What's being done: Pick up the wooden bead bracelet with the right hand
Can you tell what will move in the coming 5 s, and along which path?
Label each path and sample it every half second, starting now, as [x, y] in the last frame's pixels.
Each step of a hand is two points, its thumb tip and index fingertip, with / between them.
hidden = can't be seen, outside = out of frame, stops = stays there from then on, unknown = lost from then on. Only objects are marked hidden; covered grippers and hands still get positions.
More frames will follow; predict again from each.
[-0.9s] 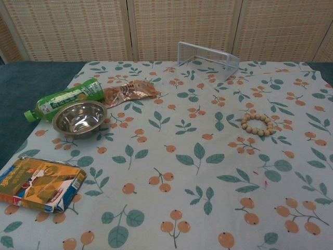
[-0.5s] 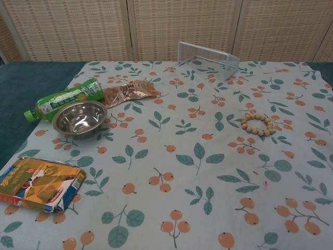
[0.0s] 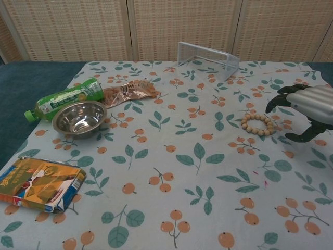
wooden bead bracelet: [257, 124] [258, 125] [258, 125] [262, 123] [248, 122] [237, 102] [235, 117] [223, 131] [227, 133] stops
right robot hand: [286, 135]/[267, 112] [275, 140]/[261, 123] [265, 139]/[258, 129] [262, 126]/[262, 123] [255, 113]/[248, 116] [248, 86]/[235, 86] [250, 89]/[231, 105] [238, 109]/[222, 120] [240, 116]/[227, 122] [241, 113]/[228, 124] [242, 102]/[229, 124]

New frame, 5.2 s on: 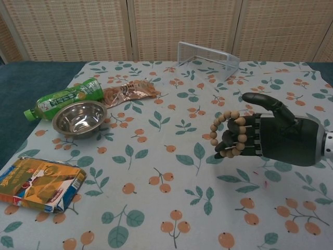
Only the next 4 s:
wooden bead bracelet: [228, 134] [232, 133] [232, 134] [232, 132] [240, 128] [258, 122] [263, 131] [267, 134] [267, 134]
right robot hand: [242, 97]/[231, 123] [240, 110]/[234, 123] [240, 120]/[230, 125] [241, 127]/[221, 132] [247, 126]/[230, 143] [262, 130]/[248, 133] [286, 145]/[255, 120] [305, 152]/[265, 114] outside

